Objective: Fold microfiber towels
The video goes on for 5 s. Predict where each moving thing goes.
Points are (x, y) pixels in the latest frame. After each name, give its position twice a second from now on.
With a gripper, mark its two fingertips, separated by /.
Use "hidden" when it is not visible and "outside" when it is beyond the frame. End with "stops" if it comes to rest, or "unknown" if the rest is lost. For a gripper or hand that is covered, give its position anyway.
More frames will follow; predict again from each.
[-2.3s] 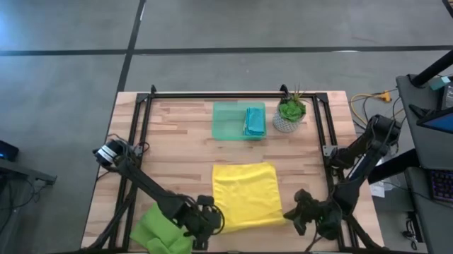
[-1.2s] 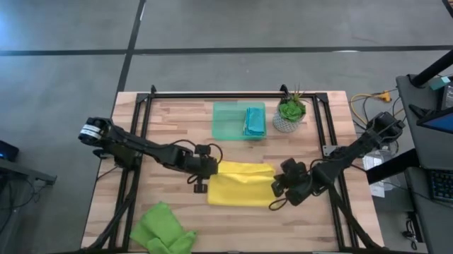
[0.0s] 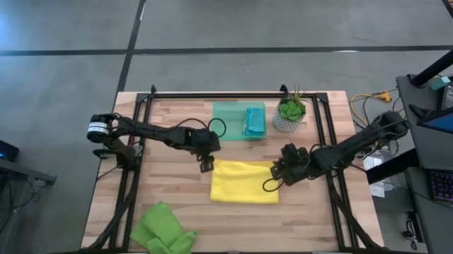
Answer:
yellow microfiber towel: (244, 182) (244, 182) (244, 182) (244, 182) (244, 183) (244, 186) (243, 190) (241, 188) (239, 181) (238, 174) (239, 169)
robot's left gripper: (213, 151)/(214, 158) (212, 183)/(209, 190) (219, 191)/(216, 200) (216, 195)/(215, 203) (212, 195)/(211, 202) (211, 199)/(211, 199) (212, 193)/(212, 193) (211, 186)/(211, 186) (207, 179)/(207, 179) (208, 168)/(208, 168) (207, 150)/(210, 156)
robot's right gripper: (274, 162)/(278, 159) (266, 192)/(267, 184) (272, 207)/(271, 199) (273, 206)/(273, 198) (275, 204)/(275, 200) (276, 207)/(276, 207) (275, 205)/(275, 205) (270, 193)/(270, 193) (268, 184)/(268, 184) (267, 177)/(267, 177) (269, 168)/(270, 167)

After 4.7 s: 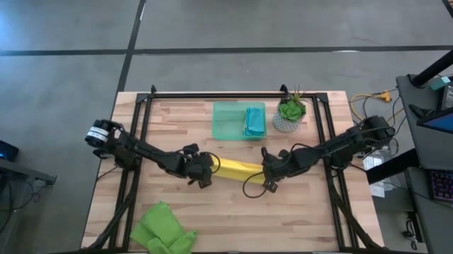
yellow microfiber towel: (238, 171) (239, 169) (240, 169) (240, 169) (239, 168) (237, 168) (234, 168) (233, 172) (234, 176) (236, 180) (232, 180)
robot's left gripper: (208, 163)/(209, 164) (206, 144)/(211, 151) (227, 156)/(227, 165) (228, 165)/(227, 173) (218, 161)/(218, 169) (215, 157)/(215, 166) (214, 149)/(215, 154) (206, 166)/(206, 167) (215, 195)/(215, 196) (211, 184)/(212, 184) (202, 180)/(203, 181)
robot's right gripper: (269, 174)/(269, 174) (267, 165)/(270, 162) (249, 167)/(251, 161) (244, 175)/(247, 164) (252, 175)/(256, 164) (263, 178)/(266, 168) (250, 184)/(254, 175) (254, 192)/(256, 182) (252, 199)/(250, 187) (247, 200)/(243, 186) (236, 196)/(234, 183)

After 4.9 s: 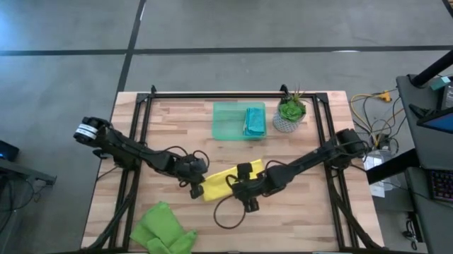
yellow microfiber towel: (232, 180) (231, 180) (229, 180) (228, 179) (226, 178) (221, 179) (201, 174) (195, 168) (192, 165) stops
robot's left gripper: (205, 180)/(205, 181) (203, 178)/(204, 183) (197, 172)/(201, 186) (194, 170)/(199, 184) (195, 165)/(200, 179) (199, 155)/(204, 168) (194, 132)/(192, 150) (188, 116)/(184, 134) (167, 95)/(150, 106) (185, 119)/(167, 134) (200, 145)/(179, 158)
robot's right gripper: (238, 196)/(236, 182) (231, 199)/(228, 186) (232, 194)/(230, 180) (232, 190)/(230, 182) (229, 182)/(229, 181) (219, 172)/(219, 172) (205, 168)/(205, 168) (199, 160)/(199, 160) (198, 153)/(198, 152) (196, 156)/(197, 156) (196, 151)/(196, 151)

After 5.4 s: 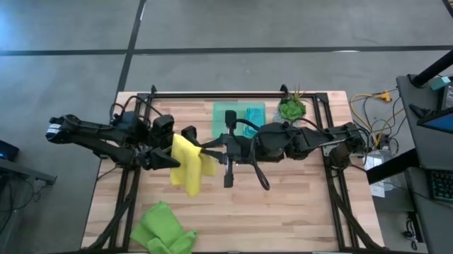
yellow microfiber towel: (191, 164) (194, 157) (198, 152) (200, 152) (202, 149) (207, 143) (207, 130) (205, 131) (207, 134) (208, 131) (211, 127)
robot's left gripper: (204, 151)/(183, 165) (207, 154)/(188, 166) (208, 158)/(199, 165) (206, 162)/(205, 163) (206, 159)/(206, 159) (210, 152)/(209, 152) (212, 137)/(212, 138) (212, 138)/(212, 139) (213, 141)/(213, 141) (214, 139)/(214, 139) (215, 127)/(215, 135)
robot's right gripper: (196, 148)/(196, 147) (198, 140)/(198, 140) (200, 135)/(200, 135) (202, 135)/(202, 135) (220, 132)/(220, 131) (226, 130)/(228, 121) (223, 132)/(230, 119) (218, 129)/(222, 113) (216, 133)/(216, 116) (216, 127)/(216, 122) (217, 126)/(217, 125)

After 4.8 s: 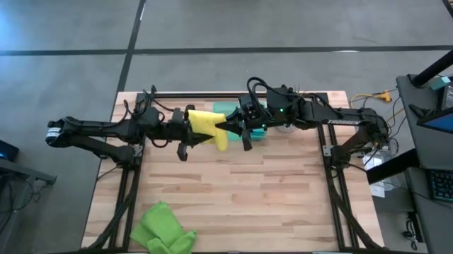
yellow microfiber towel: (209, 128) (215, 126) (220, 124) (224, 121) (224, 120) (227, 119) (232, 120) stops
robot's left gripper: (215, 132)/(215, 135) (206, 120)/(205, 135) (198, 117)/(196, 133) (202, 118)/(202, 134) (202, 116)/(202, 132) (202, 115)/(202, 130) (203, 116)/(203, 131) (203, 117)/(204, 131) stops
robot's right gripper: (216, 125)/(216, 124) (221, 124)/(221, 123) (222, 120)/(222, 120) (226, 114)/(226, 114) (224, 116)/(224, 116) (232, 115)/(232, 115) (234, 114)/(234, 114) (235, 114)/(240, 112) (231, 112)/(235, 107) (237, 123)/(237, 123) (230, 128)/(230, 128)

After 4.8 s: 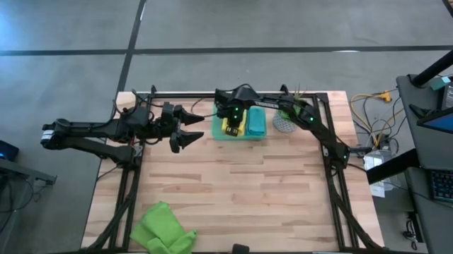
robot's left gripper: (205, 119)/(205, 133) (205, 119)/(205, 133) (205, 120)/(205, 134) (205, 121)/(205, 135) (206, 121)/(205, 135) (206, 121)/(205, 136) (203, 116)/(205, 128) (201, 166)/(198, 177) (163, 201)/(163, 218) (164, 202)/(165, 217) (157, 203)/(162, 212)
robot's right gripper: (233, 126)/(233, 126) (233, 125)/(233, 125) (240, 126)/(240, 126) (245, 133)/(245, 133) (236, 129)/(236, 129) (231, 132)/(231, 132) (247, 124)/(247, 124) (256, 155)/(256, 155) stops

